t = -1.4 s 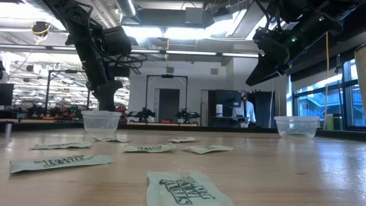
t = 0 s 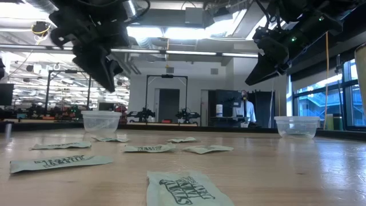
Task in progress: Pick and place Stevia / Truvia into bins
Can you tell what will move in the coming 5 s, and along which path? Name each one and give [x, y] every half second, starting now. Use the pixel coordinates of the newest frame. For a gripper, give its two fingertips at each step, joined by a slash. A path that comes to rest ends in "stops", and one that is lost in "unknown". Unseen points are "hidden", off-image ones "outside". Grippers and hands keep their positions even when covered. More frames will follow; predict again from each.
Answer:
green Stevia packet: [110, 139] [111, 139] [112, 139] [114, 139] [114, 128] [107, 108] [103, 96] [103, 103] [102, 111] [102, 120] [101, 125]
robot's left gripper: [112, 92]/[109, 90] [107, 119]/[102, 119] [106, 133]/[101, 133] [105, 143]/[99, 144] [102, 143]/[101, 143] [104, 98]/[104, 98] [88, 99]/[88, 99] [90, 102]/[90, 102] [87, 114]/[87, 114] [101, 99]/[102, 99] [122, 72]/[117, 67]

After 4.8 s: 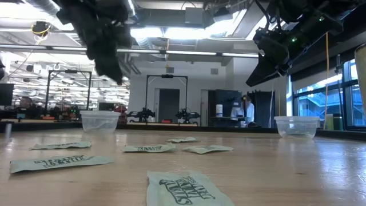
green Stevia packet: [61, 146] [61, 146] [61, 146] [61, 146] [64, 146] [76, 144] [81, 136] [94, 107] [103, 94] [103, 111] [103, 118]
robot's left gripper: [121, 83]/[120, 78] [117, 70]/[108, 66] [100, 112]/[89, 109] [96, 133]/[85, 133] [89, 143]/[77, 144] [86, 157]/[84, 157] [86, 153]/[86, 153] [96, 110]/[96, 110] [110, 87]/[110, 87] [105, 104]/[105, 104] [104, 114]/[104, 115]

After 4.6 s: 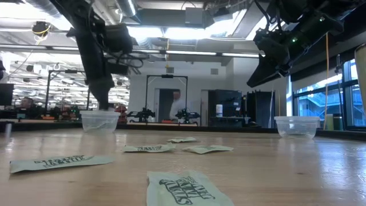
green Stevia packet: [103, 116] [103, 119] [103, 122] stops
green Stevia packet: [183, 140] [183, 140] [183, 140] [183, 140] [183, 140] [182, 140] [182, 140] [198, 129] [239, 96] [269, 96] [284, 108]
robot's left gripper: [106, 108]/[106, 108] [105, 113]/[105, 114] [112, 90]/[112, 90] [129, 50]/[128, 48] [128, 41]/[127, 38] [127, 42]/[126, 40] [127, 42]/[126, 40] [124, 46]/[123, 43] stops
robot's right gripper: [247, 85]/[250, 86] [248, 85]/[250, 87] [230, 65]/[229, 68] [212, 90]/[209, 91] [194, 124]/[191, 123] [192, 140]/[188, 138] [190, 143]/[188, 142] [202, 124]/[202, 124] [243, 86]/[243, 86] [283, 94]/[283, 94] [293, 107]/[293, 107]

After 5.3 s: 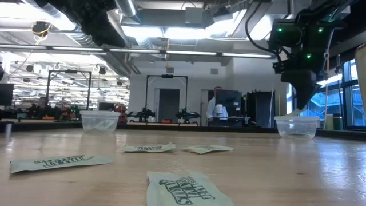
green Stevia packet: [293, 115] [296, 128] [297, 131] stops
robot's right gripper: [299, 109]/[299, 109] [300, 109]/[301, 108] [258, 86]/[259, 87] [234, 55]/[229, 58] [221, 101]/[215, 102] [212, 136]/[206, 135] [216, 145]/[209, 143] [213, 148]/[209, 145] [218, 141]/[215, 138] [215, 124]/[211, 122] [221, 142]/[217, 140]

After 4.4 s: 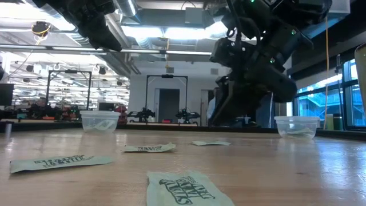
green Stevia packet: [211, 143] [211, 143] [212, 143] [213, 142] [213, 142] [213, 142] [211, 142] [207, 141] [212, 140] [237, 104] [273, 93]
robot's right gripper: [215, 124]/[211, 122] [220, 141]/[217, 139] [225, 145]/[224, 145] [221, 138]/[221, 138] [220, 87]/[219, 87] [217, 104]/[212, 103] [219, 140]/[215, 137] [219, 155]/[216, 153] [216, 150]/[215, 150] [238, 101]/[238, 101] [290, 88]/[290, 88]

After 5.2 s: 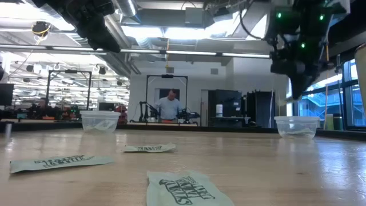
green Stevia packet: [288, 101] [291, 112] [294, 123] [296, 131] stops
green Stevia packet: [149, 148] [149, 148] [149, 148] [149, 148] [149, 148] [149, 148] [149, 148] [147, 148] [144, 149] [147, 146] [140, 134]
robot's left gripper: [119, 51]/[118, 49] [119, 52]/[118, 49] [119, 51]/[118, 48] [138, 40]/[135, 37] [161, 53]/[153, 50] [174, 85]/[161, 82] [179, 113]/[167, 112] [175, 141]/[165, 142] [169, 153]/[158, 153] [164, 159]/[159, 159] [159, 152]/[159, 152]
robot's right gripper: [295, 98]/[295, 98] [300, 115]/[300, 115] [298, 118]/[301, 117] [274, 102]/[281, 100] [270, 100]/[277, 99] stops

